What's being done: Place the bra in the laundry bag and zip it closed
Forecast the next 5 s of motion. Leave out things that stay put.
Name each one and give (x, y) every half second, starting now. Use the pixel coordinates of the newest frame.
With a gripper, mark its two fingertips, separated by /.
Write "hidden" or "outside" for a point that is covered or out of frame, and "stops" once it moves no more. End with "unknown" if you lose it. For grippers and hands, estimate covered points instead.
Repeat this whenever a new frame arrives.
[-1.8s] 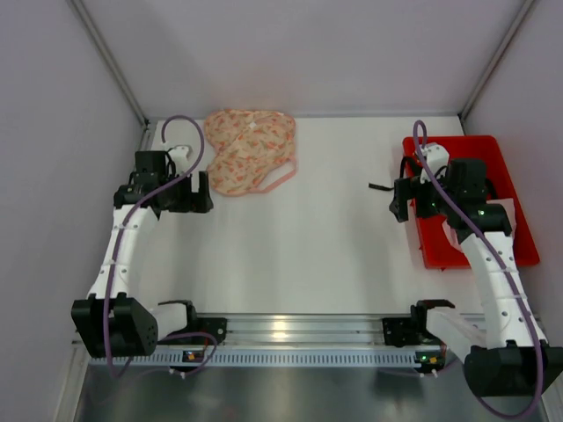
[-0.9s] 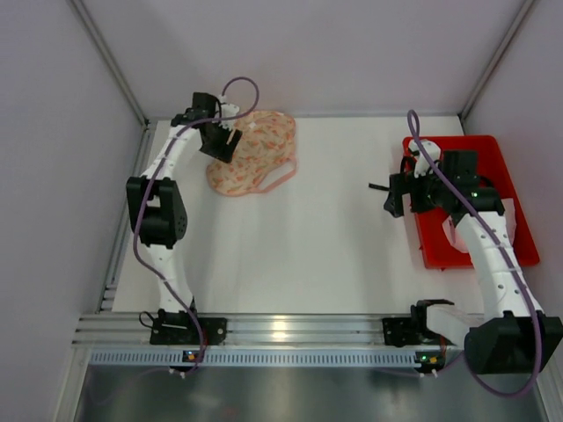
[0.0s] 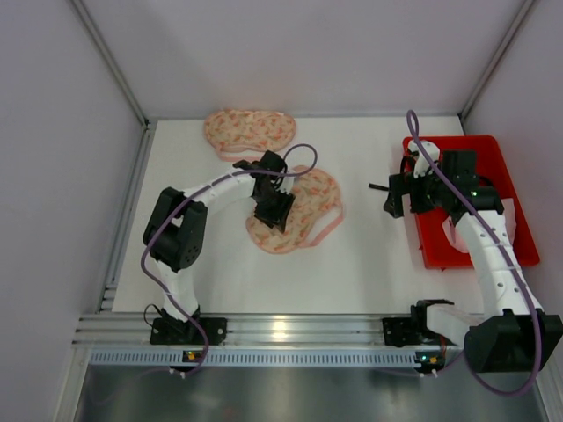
peach floral laundry bag: (295, 210) (309, 222) (310, 222) (310, 222) (314, 220) (330, 216) (312, 219) (311, 219) (313, 212) (314, 198) (314, 192)
robot's left gripper: (273, 227)/(283, 230) (313, 209)/(324, 217) (343, 237)/(352, 247) (345, 243)/(345, 243) (355, 223)/(355, 223) (290, 165)/(290, 165) (246, 207)/(246, 207) (219, 199)/(240, 196) (257, 206)/(270, 205) (269, 192)/(280, 190) (265, 168)/(284, 166)
robot's right gripper: (385, 207)/(413, 199) (408, 188)/(435, 190) (420, 172)/(443, 179) (421, 172)/(443, 180) (420, 173)/(442, 180) (416, 178)/(436, 183) (373, 204)/(382, 203) (351, 215)/(357, 214) (345, 210)/(351, 208) (348, 187)/(355, 185) (366, 137)/(393, 126)

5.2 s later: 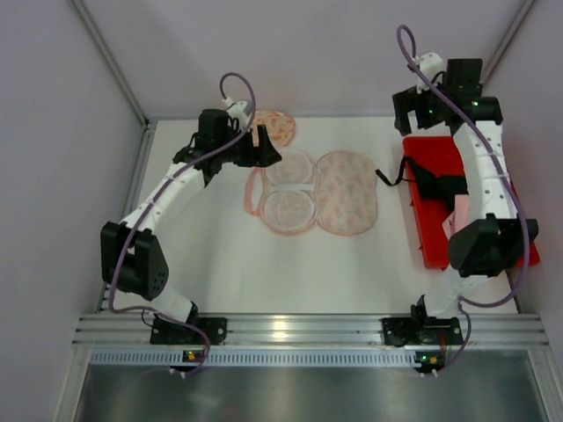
black bra: (439, 184) (439, 184) (439, 184) (442, 182) (448, 165) (421, 169) (384, 179) (353, 194) (328, 211) (322, 218) (317, 226)
robot's left gripper: (261, 157)/(280, 158) (257, 178)/(275, 181) (254, 180)/(273, 183) (251, 180)/(270, 183) (241, 180)/(263, 183) (229, 177)/(252, 179) (243, 153)/(258, 163) (279, 156)/(287, 176) (310, 162)/(317, 181) (317, 168)/(321, 183) (315, 193)/(315, 193)
robot's right gripper: (396, 126)/(426, 113) (412, 164)/(432, 159) (407, 172)/(418, 170) (421, 170)/(421, 170) (449, 138)/(449, 138) (425, 138)/(425, 138) (382, 141)/(382, 141) (340, 167)/(340, 167) (326, 181)/(326, 181) (319, 192)/(319, 192) (321, 208)/(325, 193)

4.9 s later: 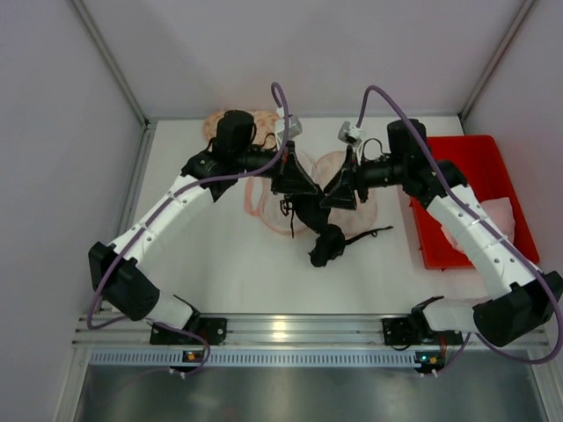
black bra: (319, 225) (303, 237) (303, 239) (297, 240) (294, 237) (292, 231) (290, 214) (277, 163) (278, 169) (283, 176) (290, 181)
robot's left gripper: (318, 189)/(318, 189) (302, 208)/(302, 208) (300, 213)/(300, 213) (296, 215)/(296, 215) (292, 218)/(292, 218) (290, 218)/(290, 218) (276, 212)/(276, 212) (268, 165)/(268, 165) (270, 188)/(270, 188) (285, 213)/(285, 213) (292, 219)/(292, 219)
robot's right gripper: (320, 203)/(323, 192) (341, 229)/(345, 208) (333, 253)/(334, 233) (324, 247)/(325, 233) (324, 257)/(321, 240) (315, 253)/(314, 250) (323, 197)/(323, 197) (306, 107)/(306, 107) (290, 114)/(290, 114) (293, 137)/(295, 128) (307, 145)/(308, 123)

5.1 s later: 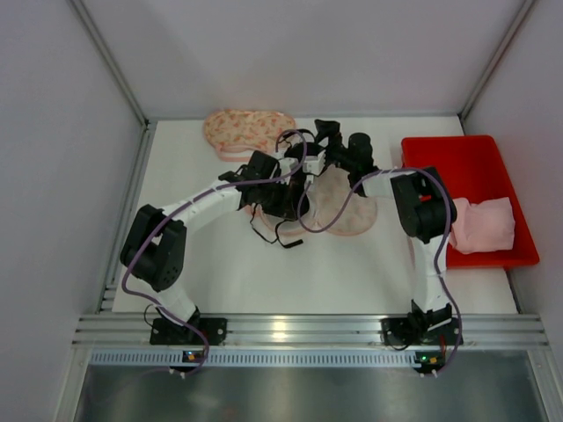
peach floral laundry bag: (314, 192) (314, 192) (314, 192) (314, 192) (314, 192) (314, 193) (313, 196) (315, 198) (315, 201) (316, 205) (317, 208)
black bra: (292, 182) (295, 183) (295, 185) (295, 186) (295, 186) (295, 188) (293, 192) stops
robot's left gripper: (294, 217)/(294, 217) (294, 218)/(294, 218) (290, 218)/(290, 218) (285, 217)/(285, 217) (284, 215)/(284, 215) (291, 223)/(295, 223) (287, 141)/(297, 142) (292, 154)/(301, 154) (302, 163)/(308, 163) (296, 159)/(296, 159) (284, 156)/(284, 156)
robot's right gripper: (315, 145)/(315, 122) (319, 150)/(315, 130) (331, 154)/(324, 135) (348, 150)/(349, 123) (343, 182)/(354, 171) (338, 214)/(349, 211) (338, 219)/(349, 217) (339, 224)/(351, 221) (339, 228)/(350, 225) (339, 232)/(350, 230) (339, 235)/(349, 234)

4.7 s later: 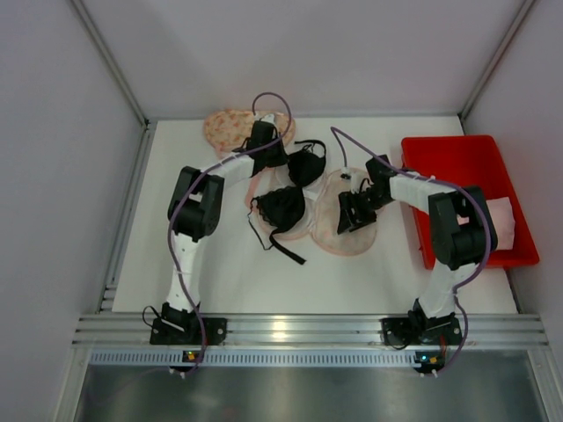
robot's left gripper: (287, 159)/(287, 159) (278, 159)/(293, 156) (251, 164)/(264, 178) (300, 253)/(295, 272) (311, 254)/(307, 270) (295, 272)/(295, 272) (292, 267)/(292, 267) (293, 225)/(293, 225) (301, 198)/(301, 198) (308, 190)/(309, 191) (281, 168)/(286, 173)
robot's right gripper: (339, 233)/(350, 231) (339, 238)/(350, 236) (343, 228)/(355, 225) (339, 209)/(350, 207) (342, 197)/(354, 196) (341, 193)/(352, 192) (325, 191)/(335, 190) (297, 201)/(306, 202) (300, 214)/(310, 215) (319, 205)/(332, 206) (333, 213)/(345, 213)

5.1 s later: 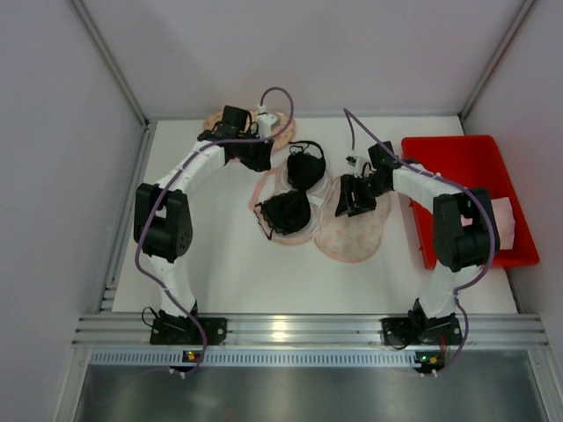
peach floral laundry bag: (324, 209) (324, 209) (325, 208) (325, 208) (322, 215) (317, 228) stops
black bra: (294, 193) (294, 193) (294, 193) (294, 193) (292, 201) (286, 215) stops
robot's left gripper: (266, 165)/(271, 168) (253, 186)/(257, 188) (264, 182)/(269, 183) (275, 182)/(281, 181) (274, 195)/(274, 195) (261, 198)/(269, 198) (250, 169)/(264, 173) (237, 171)/(251, 172) (231, 172)/(246, 171) (220, 172)/(233, 168) (218, 171)/(230, 166)
robot's right gripper: (337, 215)/(348, 215) (341, 218)/(352, 216) (325, 189)/(337, 189) (323, 198)/(334, 198) (321, 204)/(331, 204) (317, 217)/(328, 216) (314, 146)/(326, 141) (297, 159)/(309, 152) (292, 160)/(303, 152) (294, 163)/(302, 155) (300, 161)/(300, 161)

